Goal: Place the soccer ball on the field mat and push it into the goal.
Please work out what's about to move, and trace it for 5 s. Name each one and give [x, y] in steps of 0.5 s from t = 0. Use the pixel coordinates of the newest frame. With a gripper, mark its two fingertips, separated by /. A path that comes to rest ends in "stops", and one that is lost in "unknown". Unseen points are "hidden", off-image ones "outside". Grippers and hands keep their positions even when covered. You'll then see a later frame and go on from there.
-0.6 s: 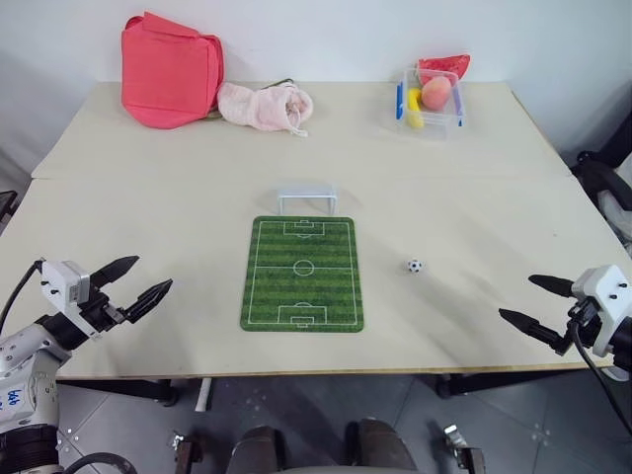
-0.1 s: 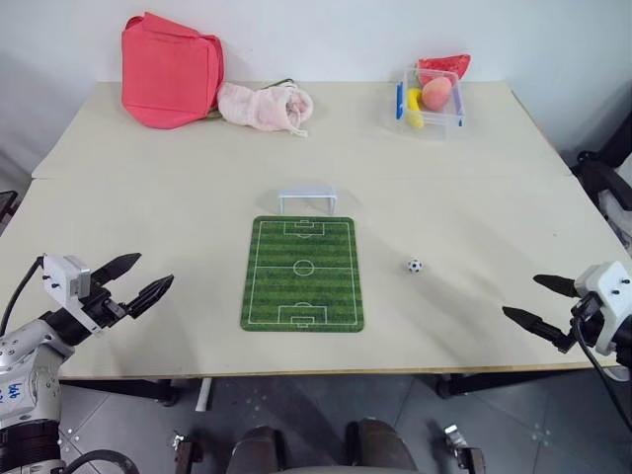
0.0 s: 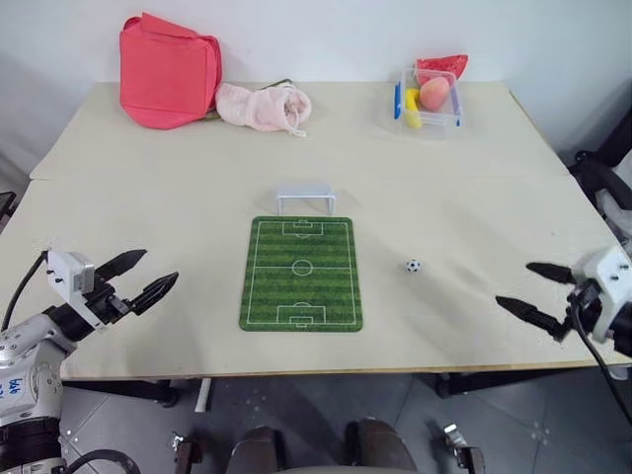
small soccer ball: [414, 266] [414, 265] [414, 264] [394, 270] [345, 292] [295, 314] [295, 311] [296, 312] [297, 309] [296, 293] [289, 226]
left gripper: [147, 250]/[179, 273] [188, 254]/[213, 284] [229, 259]/[247, 296] [239, 267]/[255, 307] [233, 280]/[244, 323] [226, 292]/[234, 339] [220, 286]/[230, 331] [220, 283]/[230, 327] [221, 281]/[231, 325] [223, 277]/[232, 323] [222, 266]/[233, 310]
right gripper: [525, 266]/[496, 297] [478, 262]/[459, 287] [431, 257]/[422, 276] [391, 266]/[388, 279] [343, 285]/[340, 301] [294, 305]/[291, 322] [293, 302]/[291, 321] [287, 296]/[289, 318] [279, 295]/[281, 309] [285, 301]/[284, 306] [305, 202]/[305, 206]

